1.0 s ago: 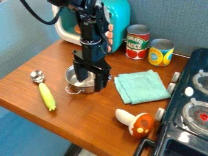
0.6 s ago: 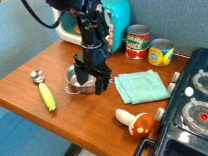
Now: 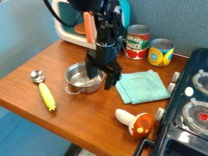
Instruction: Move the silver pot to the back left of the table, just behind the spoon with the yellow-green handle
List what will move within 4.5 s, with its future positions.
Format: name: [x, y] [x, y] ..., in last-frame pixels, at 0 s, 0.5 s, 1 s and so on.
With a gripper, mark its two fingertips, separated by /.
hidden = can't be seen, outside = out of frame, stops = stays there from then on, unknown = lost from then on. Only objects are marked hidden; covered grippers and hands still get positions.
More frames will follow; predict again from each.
silver pot: [84, 78] [85, 78] [90, 78] [84, 75] [75, 58] [69, 60] [54, 64] [52, 63] stops
black robot gripper: [92, 78]/[107, 90] [98, 84]/[112, 93] [103, 87]/[110, 91] [96, 84]/[100, 87] [87, 66]/[90, 68] [81, 67]/[84, 69] [68, 70]/[72, 72] [64, 68]/[69, 70] [60, 68]/[71, 71] [59, 68]/[74, 73]

